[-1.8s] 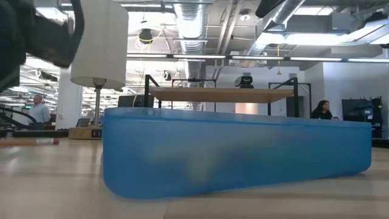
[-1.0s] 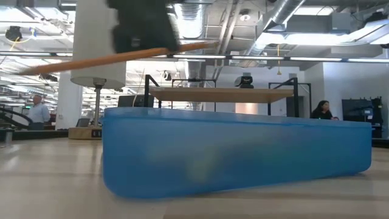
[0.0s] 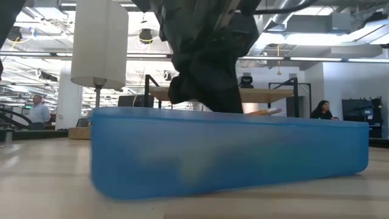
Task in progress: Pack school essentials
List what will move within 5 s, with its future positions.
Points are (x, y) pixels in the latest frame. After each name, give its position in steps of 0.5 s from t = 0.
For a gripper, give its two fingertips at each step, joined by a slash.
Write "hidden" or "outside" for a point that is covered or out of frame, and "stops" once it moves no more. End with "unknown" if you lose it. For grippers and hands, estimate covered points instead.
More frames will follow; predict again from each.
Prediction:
robot's left gripper: (236, 121)/(238, 119) (209, 58)/(215, 45) (70, 51)/(67, 39) outside outside outside outside outside outside stops
robot's right gripper: outside outside outside outside (220, 6)/(215, 17) (161, 39)/(159, 49) (129, 51)/(132, 60) (94, 58)/(101, 67) (72, 83)/(82, 88) (86, 114)/(94, 115) (127, 137)/(131, 135)

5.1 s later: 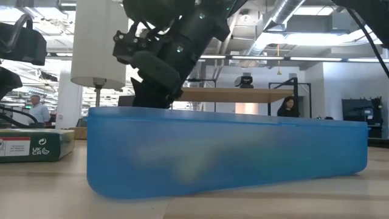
translucent blue pencil case: (219, 151) (227, 132) (236, 113) (244, 94) (237, 148) (237, 148) (237, 148) (241, 149) stops
green and yellow crayon box: (32, 145) (33, 145) (34, 145) (35, 145) (35, 145) (35, 145) (35, 145) (41, 145) (43, 121) (62, 86) (125, 79)
robot's left gripper: outside outside outside outside outside outside (0, 145)/outside (22, 141)/(11, 146) (31, 126)/(20, 129) (62, 92)/(53, 91) (122, 69)/(119, 62)
robot's right gripper: (125, 134)/(130, 133) (86, 102)/(93, 104) (98, 123)/(103, 123) (146, 144)/(148, 141) (136, 126)/(139, 124) (98, 94)/(105, 96) (87, 134)/(94, 133) (85, 148)/(93, 146) (87, 117)/(94, 118) (113, 94)/(118, 98) (165, 109)/(165, 112)

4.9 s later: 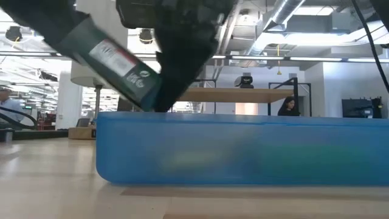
green and yellow crayon box: (112, 68) (179, 122) (191, 133) (191, 133) (191, 133) (191, 133) (189, 138) (188, 140) (189, 141) (189, 141) (185, 140)
robot's left gripper: (112, 73)/(107, 66) (141, 94)/(136, 88) (138, 93)/(132, 87) (126, 78)/(122, 75) (180, 21)/(178, 7) outside outside (131, 12)/outside (122, 94)/(120, 84) (141, 151)/(144, 149) (153, 148)/(154, 148)
robot's right gripper: (152, 109)/(154, 112) (219, 92)/(215, 94) (247, 84)/(240, 84) (225, 77)/(220, 79) (217, 38)/(215, 46) (192, 48)/(191, 55) (169, 106)/(170, 110) (185, 106)/(184, 110) (268, 105)/(268, 107) (300, 144)/(299, 144) (279, 146)/(279, 147)

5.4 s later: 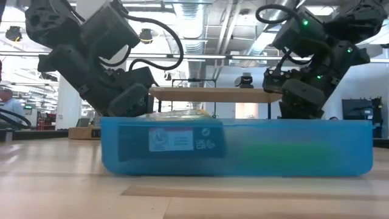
translucent blue pencil case: (237, 147) (230, 136) (220, 137) (198, 123) (181, 128) (190, 116) (188, 117) (187, 118) (184, 128) (181, 139) (182, 140)
green and yellow crayon box: (172, 137) (174, 127) (171, 137) (119, 134) (92, 137) (98, 137) stops
robot's left gripper: (156, 146)/(157, 146) (156, 127)/(157, 127) (152, 124)/(153, 124) (147, 124)/(148, 125) (152, 97)/(153, 97) (144, 67)/(143, 65) (132, 53)/(131, 50) (102, 48)/(98, 44) (95, 87)/(88, 83) (98, 87)/(91, 83) (94, 99)/(88, 95)
robot's right gripper: (269, 146)/(271, 146) (259, 136)/(260, 138) (253, 125)/(254, 127) (246, 104)/(246, 107) (237, 75)/(236, 80) (235, 32)/(232, 41) (205, 45)/(202, 58) (179, 65)/(176, 80) (207, 54)/(199, 75) (238, 78)/(226, 97) (250, 118)/(239, 131)

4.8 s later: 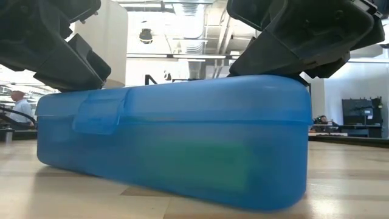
translucent blue pencil case: (181, 139) (182, 142) (185, 139) (191, 134) stops
green and yellow crayon box: (98, 137) (99, 139) (111, 139) (129, 137) stops
robot's left gripper: (98, 87)/(92, 83) (95, 108)/(90, 105) (105, 105)/(101, 102) (114, 72)/(109, 67) outside outside outside outside outside (77, 10)/(77, 10) (72, 21)/(72, 21)
robot's right gripper: (244, 91)/(232, 109) (254, 132)/(243, 143) (256, 132)/(249, 139) (256, 101)/(251, 108) (248, 39)/(242, 48) (267, 12)/(261, 19) (282, 3)/(276, 10) (301, 6)/(296, 12) (317, 22)/(311, 27) (317, 44)/(312, 48) (314, 47)/(313, 48)

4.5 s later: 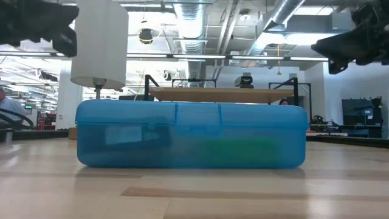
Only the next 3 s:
robot's left gripper: (77, 10)/(77, 10) (72, 21)/(72, 21) (71, 26)/(71, 26) stops

